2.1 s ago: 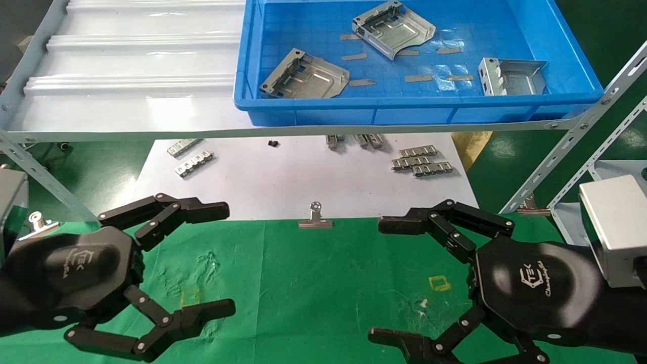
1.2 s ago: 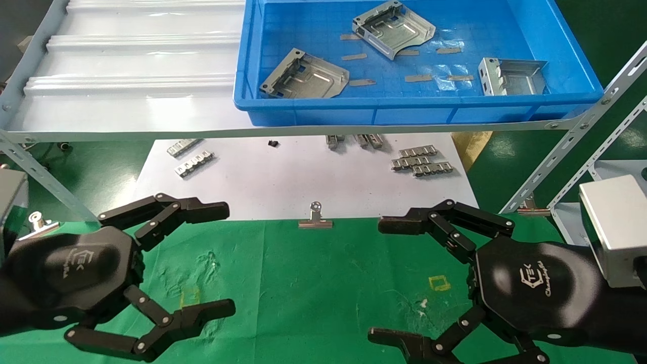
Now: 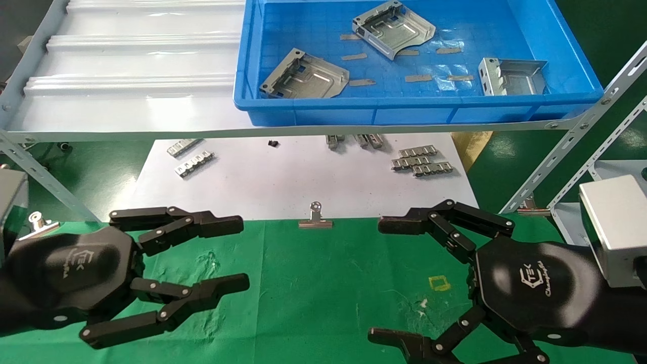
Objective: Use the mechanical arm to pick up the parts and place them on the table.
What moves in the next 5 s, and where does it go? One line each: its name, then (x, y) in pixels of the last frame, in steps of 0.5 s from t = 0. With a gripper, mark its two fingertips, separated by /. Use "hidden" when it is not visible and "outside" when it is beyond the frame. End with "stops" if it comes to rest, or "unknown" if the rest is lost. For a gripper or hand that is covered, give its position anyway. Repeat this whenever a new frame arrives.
gray stamped metal bracket: (393, 28) (393, 28) (393, 28) (393, 28) (393, 28) (393, 28) (393, 28) (392, 24) hidden hidden (367, 72)
robot's left gripper: (245, 296)/(245, 232) (252, 274)/(252, 248) (253, 263)/(253, 258) (253, 263)/(253, 258) (253, 263)/(253, 258) (252, 269)/(252, 252) (248, 289)/(248, 236) (237, 308)/(239, 223) (233, 314)/(236, 220) stops
robot's right gripper: (382, 348)/(383, 254) (382, 348)/(383, 254) (370, 267)/(379, 189) (359, 42)/(391, 7) (367, 42)/(401, 17) (363, 50)/(395, 29) (365, 48)/(386, 37) (367, 52)/(374, 48) (374, 29)/(375, 28) (362, 33)/(364, 31) (371, 100)/(371, 97)

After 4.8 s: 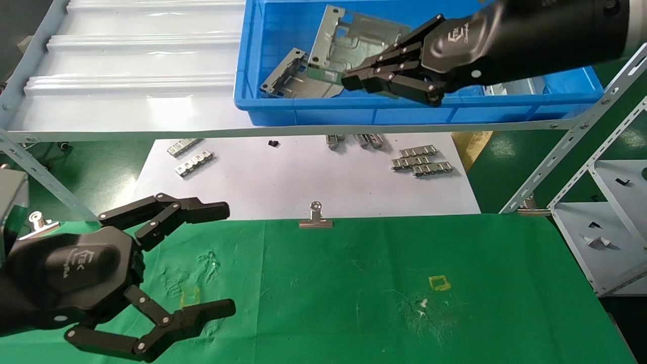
gray stamped metal bracket: (360, 53) (378, 102) (400, 256) (428, 284) (439, 290) (439, 286) stops
robot's right gripper: (361, 75)/(362, 73) (381, 153)/(381, 150) (419, 294)/(418, 291) (452, 336)/(451, 333) (457, 333)/(456, 330) (454, 322)/(453, 320) (449, 317)/(447, 312) (416, 306)/(410, 284) (415, 321)/(403, 279) (373, 339)/(366, 284) (349, 339)/(347, 275)

